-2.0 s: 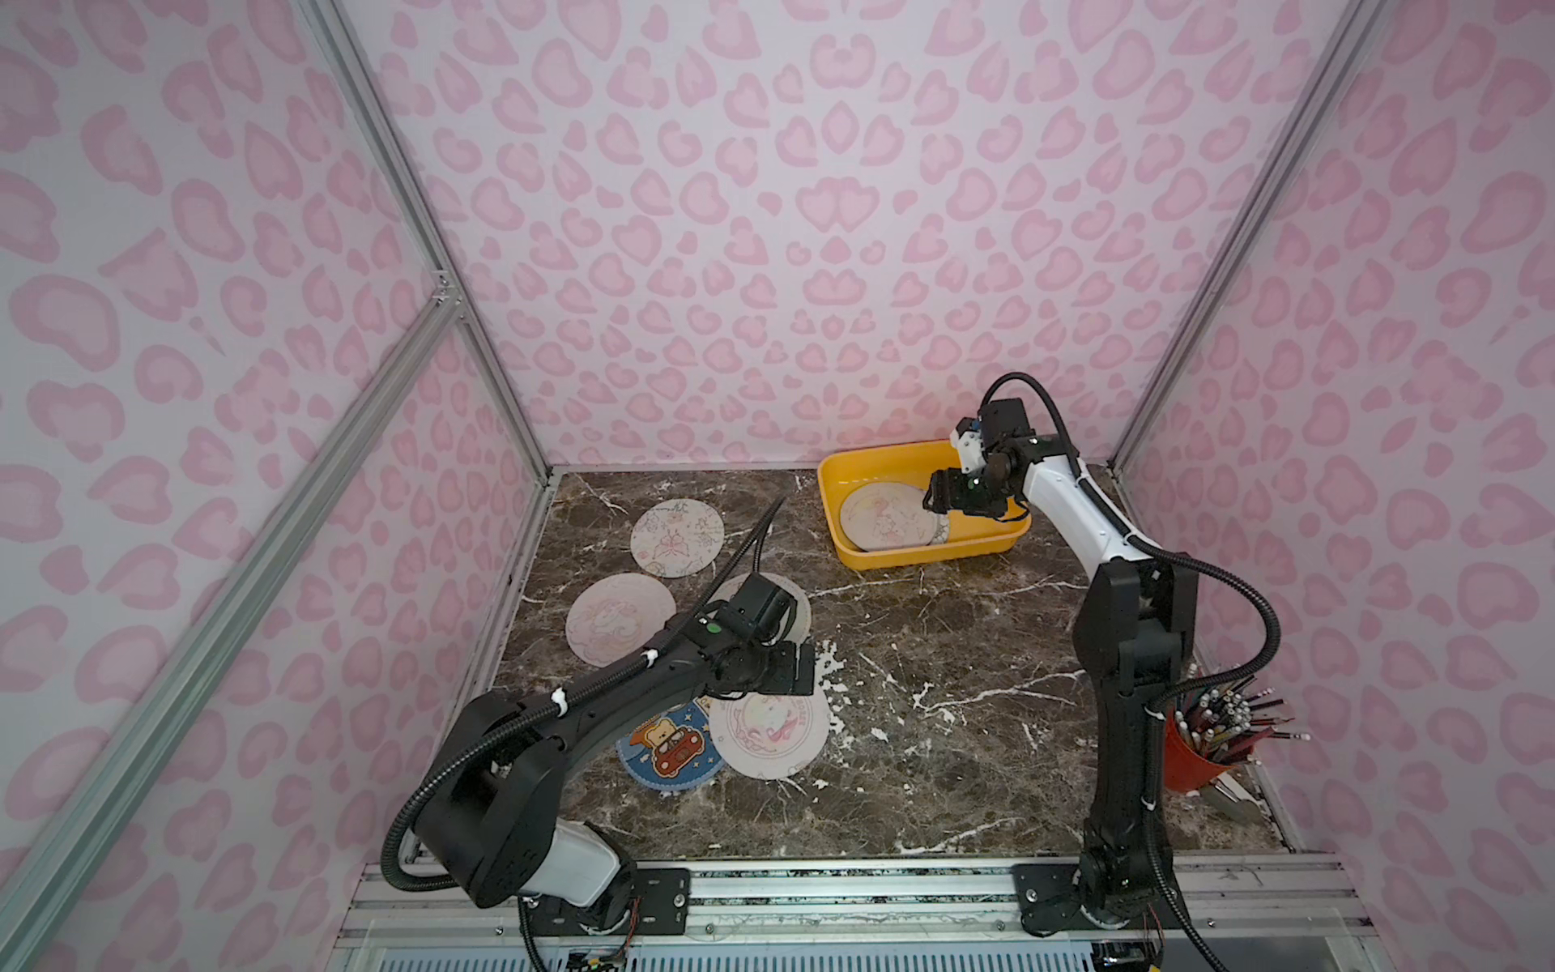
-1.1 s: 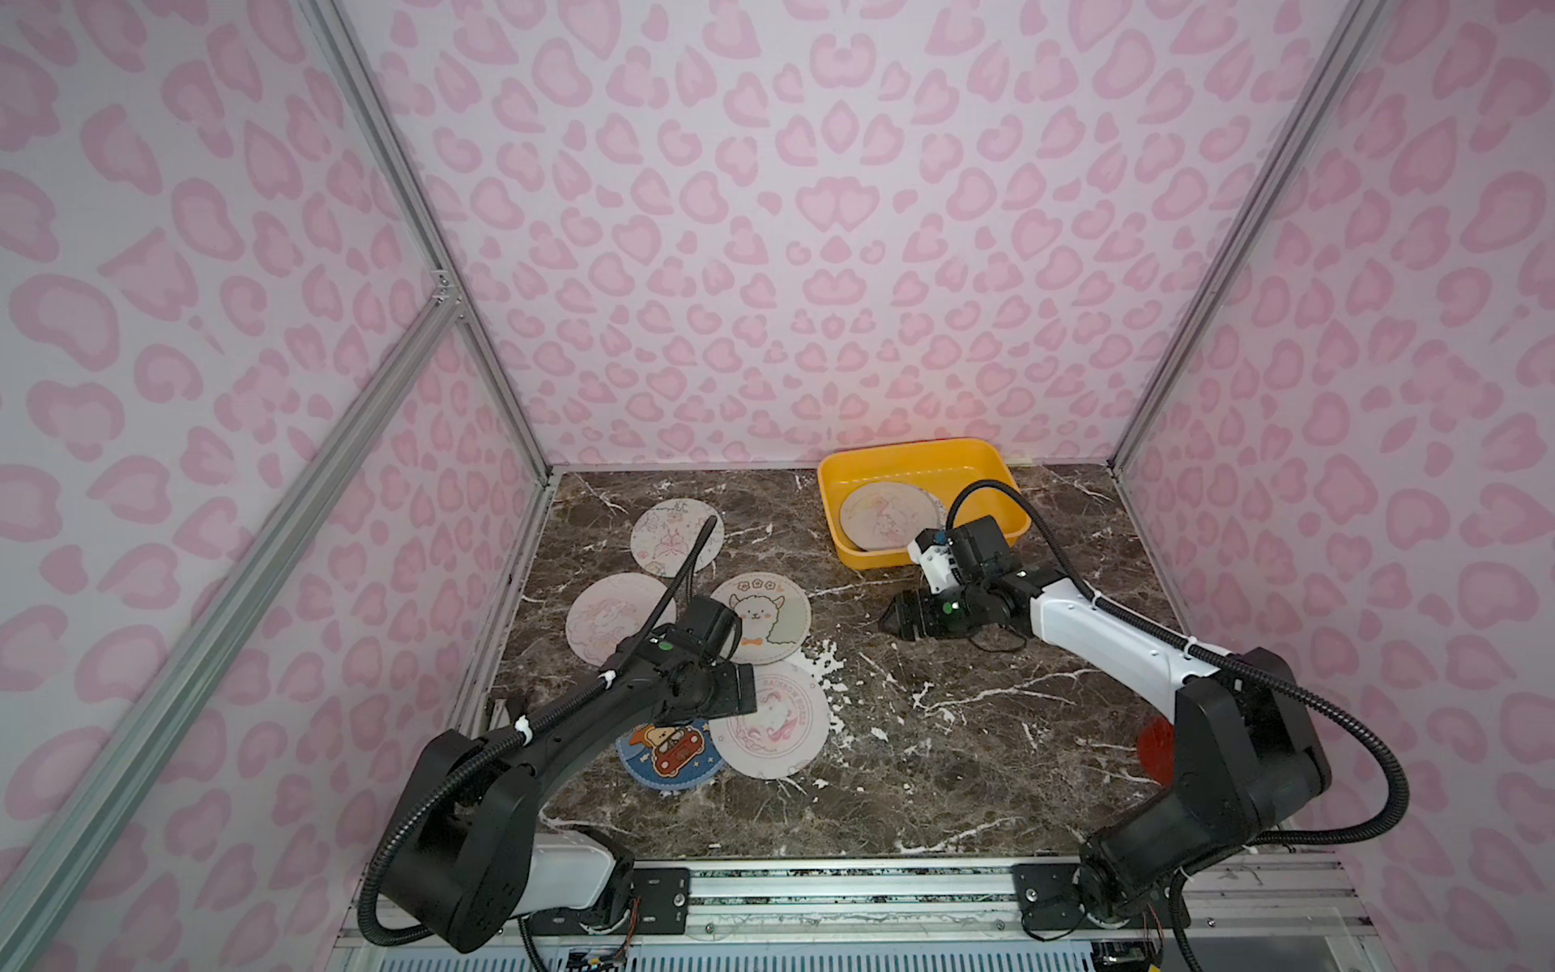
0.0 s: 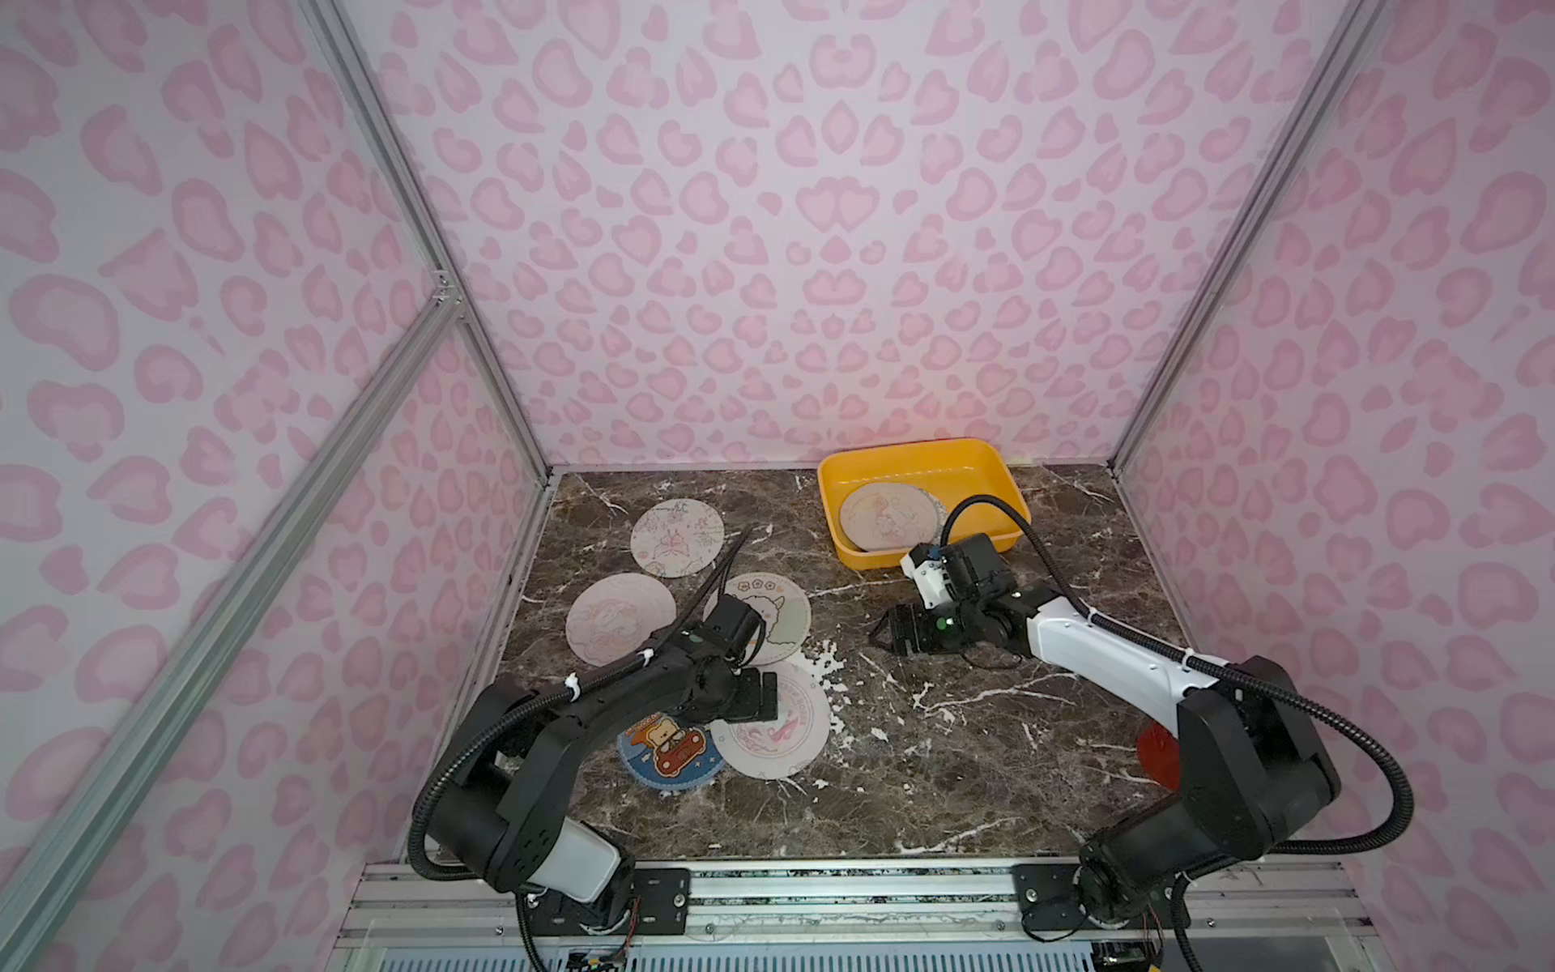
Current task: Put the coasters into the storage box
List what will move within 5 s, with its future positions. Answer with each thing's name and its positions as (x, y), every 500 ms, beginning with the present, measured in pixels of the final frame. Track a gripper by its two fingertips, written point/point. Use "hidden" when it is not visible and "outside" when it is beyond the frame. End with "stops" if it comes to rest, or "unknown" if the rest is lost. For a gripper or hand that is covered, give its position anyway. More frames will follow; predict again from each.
pale pink coaster with pink drawing: (770, 719) (811, 713) (826, 712) (826, 712) (826, 712) (826, 712) (826, 712) (828, 712) (855, 674) (898, 598) (890, 532)
robot's left gripper: (713, 716)/(773, 711) (751, 719)/(810, 718) (761, 714)/(821, 717) (763, 710)/(818, 714) (766, 710)/(817, 714) (767, 711)/(817, 715) (767, 711)/(817, 715) (769, 710)/(818, 714) (775, 698)/(831, 700) stops
robot's right gripper: (871, 639)/(909, 639) (878, 644)/(917, 644) (878, 667)/(918, 667) (868, 703)/(903, 701) (864, 703)/(892, 702) (862, 703)/(884, 702) (862, 702)/(879, 702) (867, 705)/(869, 705) (882, 670)/(883, 670) (913, 586)/(915, 586) (913, 519)/(915, 519)

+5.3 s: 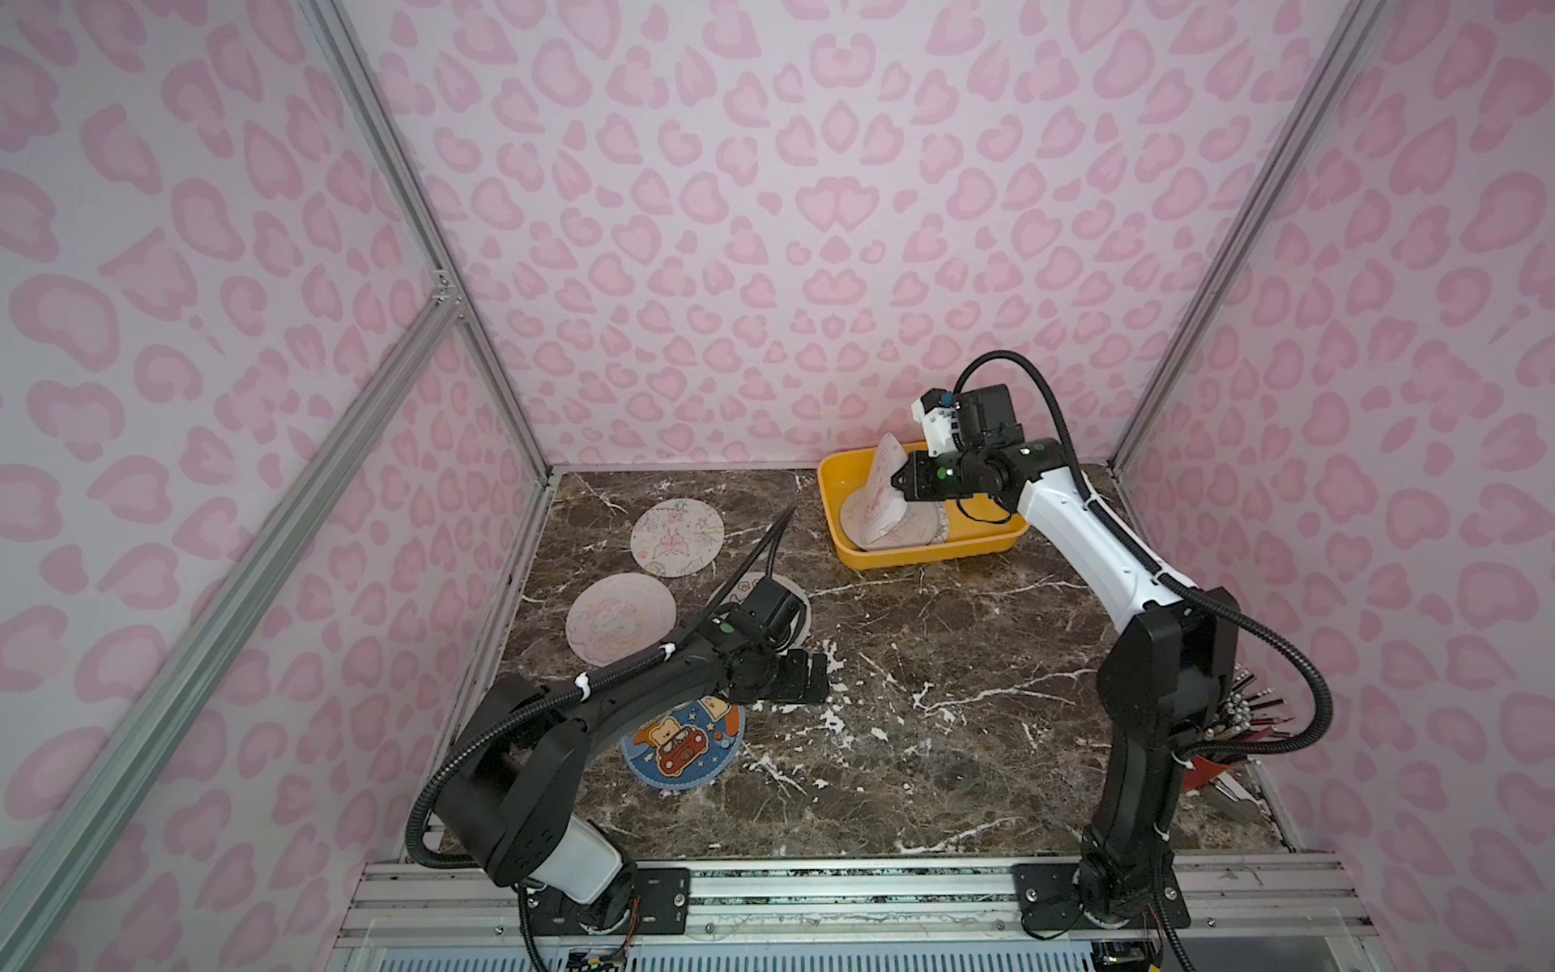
cream coaster with animal drawing: (756, 617) (756, 617) (756, 617) (756, 617) (756, 617) (756, 617) (756, 617) (756, 617) (761, 619) (790, 630) (826, 643)
robot's left gripper: (768, 691)/(827, 690) (764, 691)/(823, 688) (763, 692)/(822, 689) (764, 689)/(822, 687) (751, 673)/(810, 669) (715, 603)/(770, 599) (710, 589)/(758, 588) (712, 597)/(759, 597) (705, 597)/(753, 598) (735, 619)/(783, 626) (782, 651)/(831, 661)
robot's right gripper: (893, 482)/(895, 482) (877, 482)/(879, 482) (912, 505)/(914, 505) (918, 511)/(943, 510) (908, 528)/(947, 528) (876, 600)/(921, 597) (866, 614)/(910, 611) (867, 616)/(910, 614) (866, 617)/(910, 615) (867, 624)/(911, 622) (874, 642)/(917, 641)

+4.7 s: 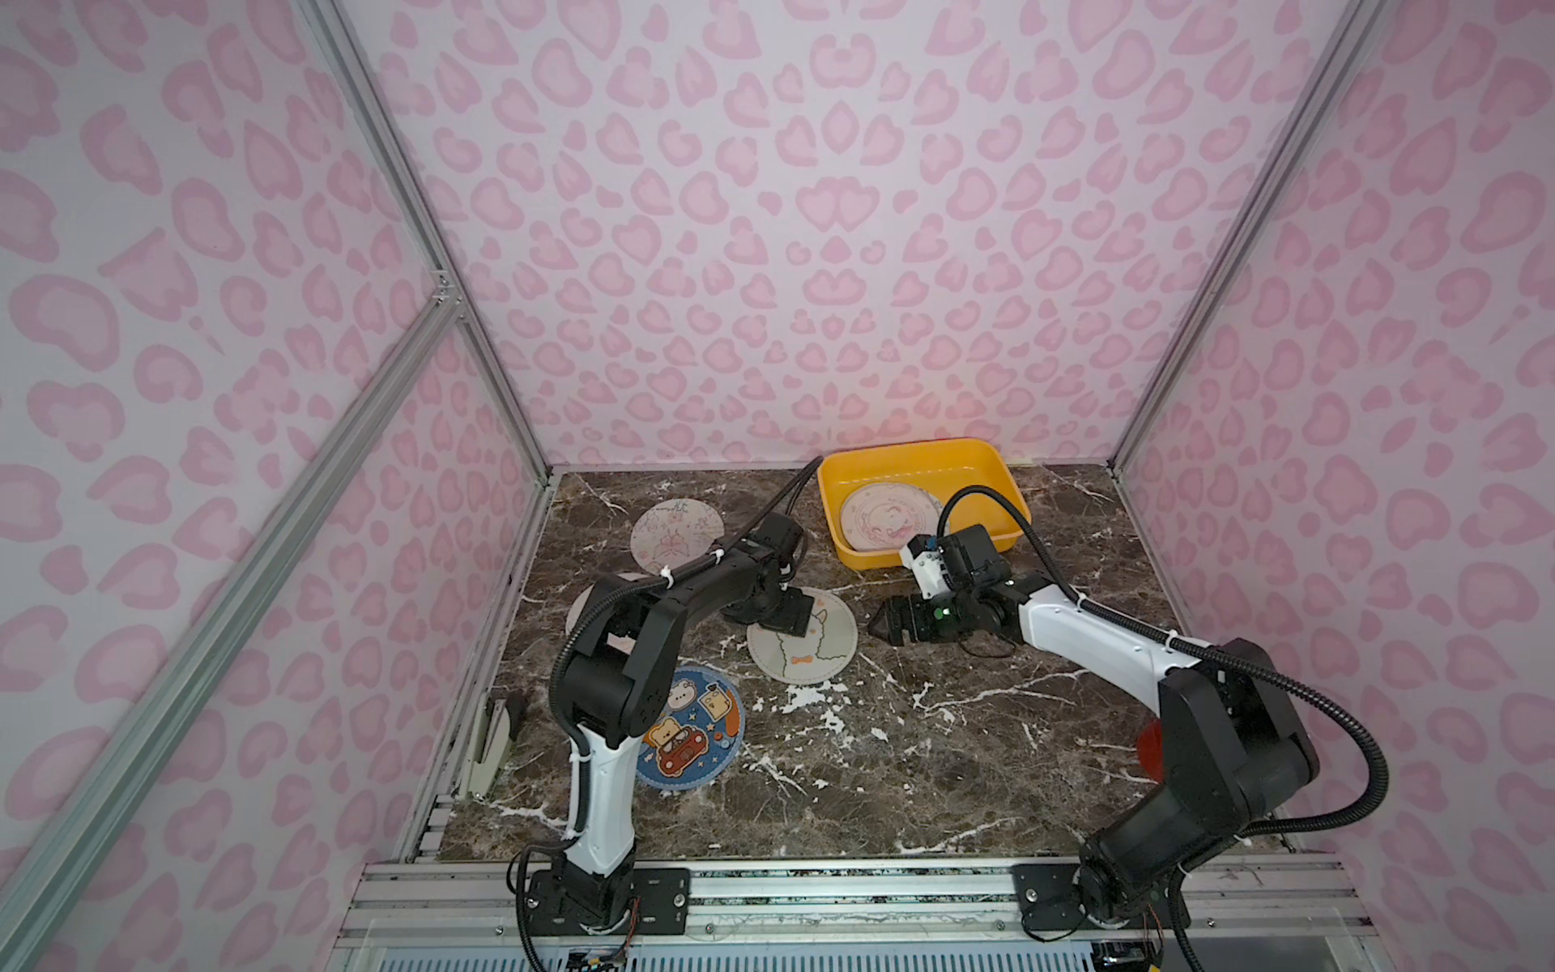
cream coaster with animal drawing: (802, 634) (843, 649) (843, 649) (843, 649) (843, 649) (843, 649) (846, 650) (854, 644) (874, 611) (898, 524) (893, 477)
robot's left gripper: (753, 628)/(802, 638) (786, 661)/(837, 668) (782, 660)/(829, 661) (789, 650)/(832, 651) (791, 652)/(832, 654) (791, 652)/(833, 654) (793, 650)/(834, 652) (796, 647)/(837, 649) (780, 653)/(830, 653) stops
robot's right gripper: (869, 630)/(913, 628) (880, 644)/(918, 644) (882, 648)/(915, 648) (880, 639)/(907, 639) (878, 641)/(898, 641) (884, 641)/(894, 641) (882, 645)/(892, 645) (889, 645)/(890, 645) (897, 607)/(899, 607) (918, 513)/(920, 514) (899, 465)/(900, 465)

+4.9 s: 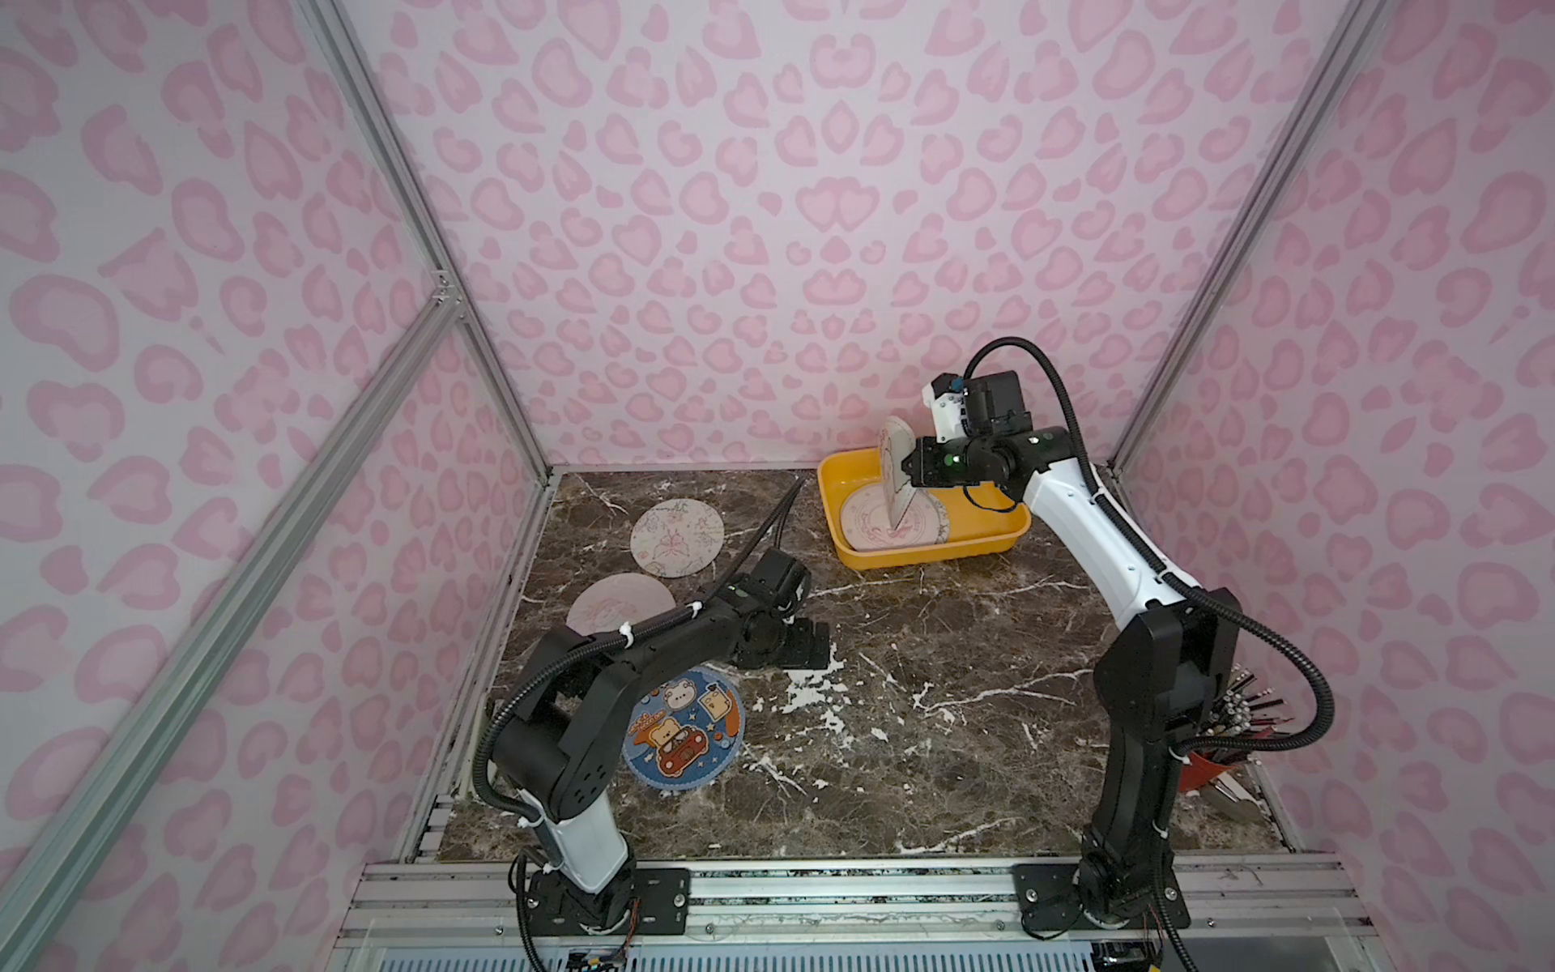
cream coaster with animal drawing: (897, 474) (878, 492) (885, 505) (893, 511) stops
blue cartoon coaster: (683, 729) (683, 729) (683, 729) (683, 729) (683, 729) (683, 729) (683, 729) (683, 729) (683, 729) (683, 729) (722, 715)
robot's left gripper: (774, 657)/(828, 657) (773, 660)/(828, 660) (772, 660)/(829, 660) (773, 657)/(830, 657) (775, 654)/(832, 654) (749, 658)/(808, 655) (674, 691)/(737, 677) (606, 732)/(668, 699) (614, 742)/(669, 704) (620, 749)/(676, 712) (660, 740)/(719, 714)
robot's right gripper: (904, 465)/(906, 465) (882, 484)/(884, 484) (917, 494)/(918, 494) (928, 503)/(933, 503) (930, 501)/(962, 501) (914, 523)/(958, 523) (879, 577)/(922, 573) (857, 599)/(899, 592) stops

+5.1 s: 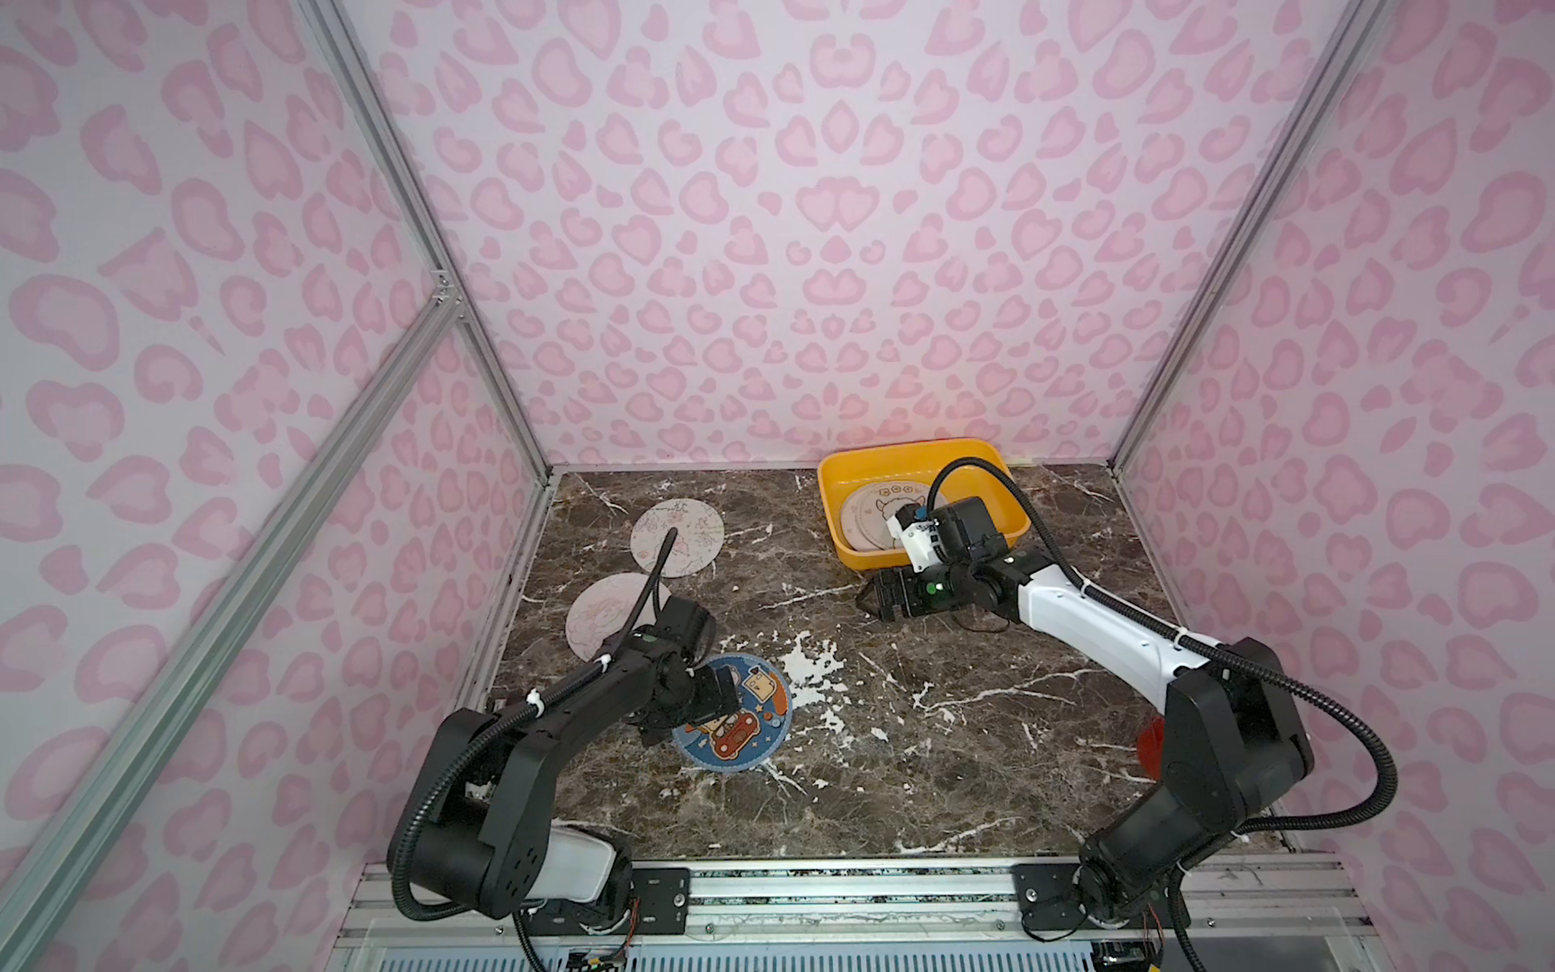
blue cartoon coaster: (731, 712) (796, 688) (809, 683) (809, 683) (811, 682) (814, 680) (819, 679) (824, 667) (836, 635) (863, 569) (870, 537)
robot's left gripper: (674, 738)/(733, 713) (748, 724)/(808, 713) (750, 711)/(811, 703) (744, 687)/(799, 679) (750, 685)/(801, 678) (759, 679)/(809, 673) (763, 677)/(812, 671) (763, 677)/(812, 670) (756, 683)/(809, 673) stops
robot's right gripper: (858, 603)/(902, 595) (859, 612)/(904, 604) (848, 651)/(891, 643) (842, 678)/(879, 673) (844, 676)/(876, 672) (842, 674)/(868, 671) (848, 673)/(866, 671) (861, 674)/(864, 674) (866, 643)/(868, 643) (887, 562)/(889, 562) (906, 491)/(908, 491)

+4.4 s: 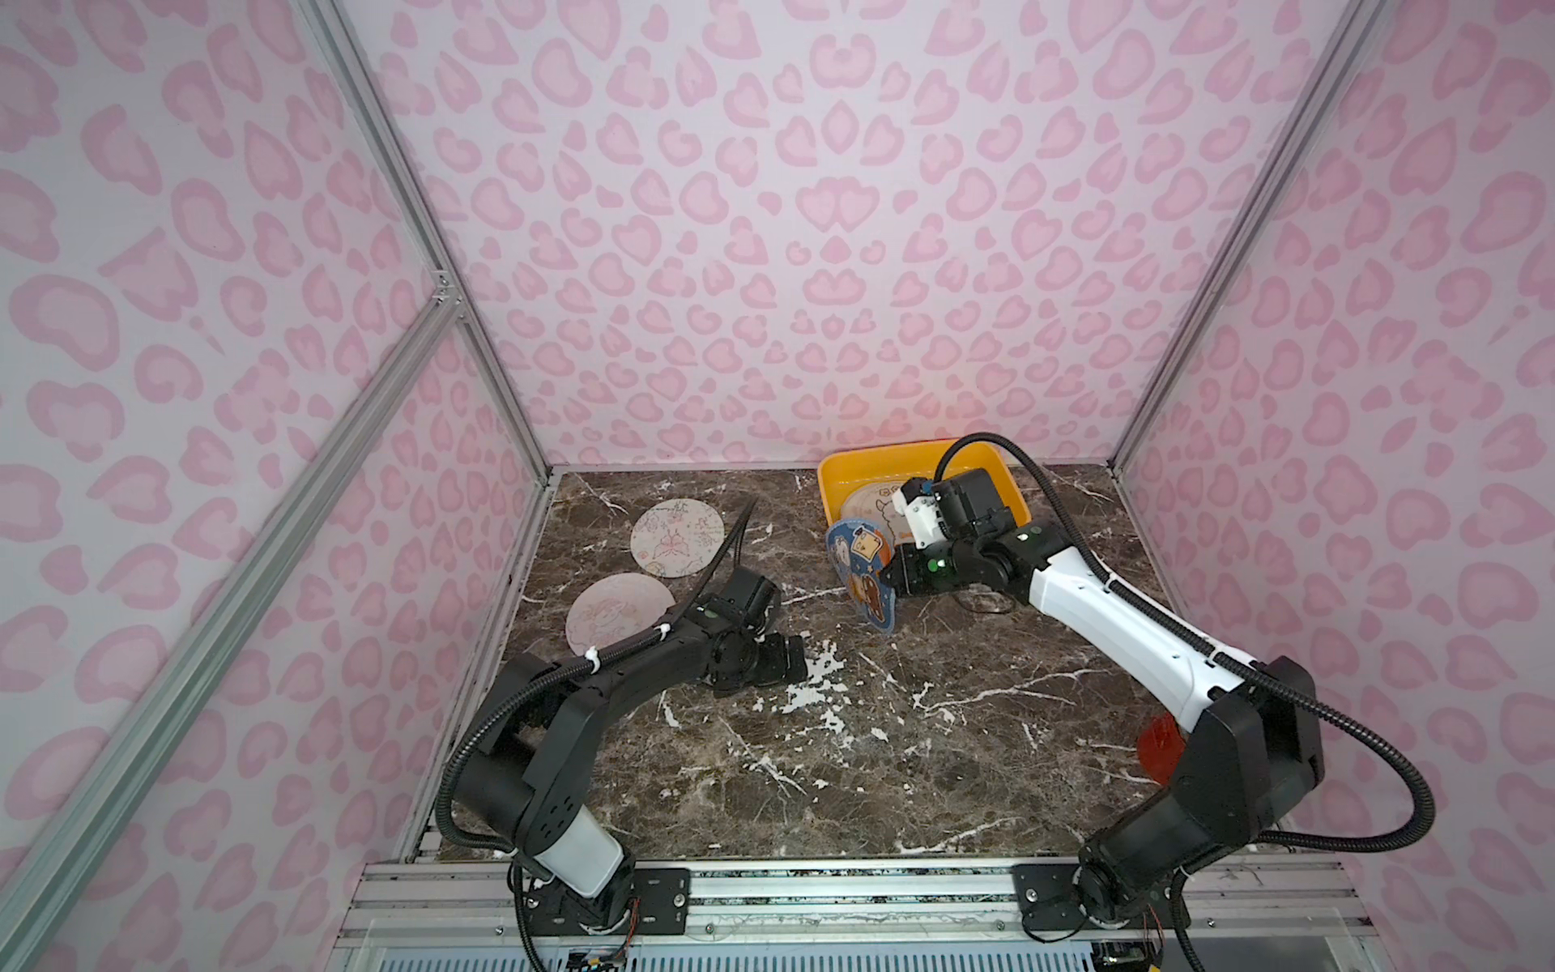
blue cartoon coaster: (863, 573) (869, 541) (875, 509) (889, 501) (908, 507) stops
robot's left gripper: (750, 683)/(805, 672) (751, 683)/(807, 671) (750, 685)/(807, 673) (748, 684)/(805, 672) (748, 683)/(805, 671) (749, 681)/(805, 670) (744, 680)/(801, 668) (671, 638)/(729, 619) (583, 620)/(640, 595) (551, 618)/(607, 593) (553, 620)/(606, 597)
robot's right gripper: (882, 577)/(884, 577) (907, 496)/(909, 496) (897, 489)/(899, 489) (920, 500)/(922, 500) (940, 508)/(942, 509) (938, 510)/(961, 511) (936, 513)/(968, 514) (894, 558)/(939, 557) (869, 581)/(914, 577) (858, 583)/(903, 577) (852, 584)/(898, 579)

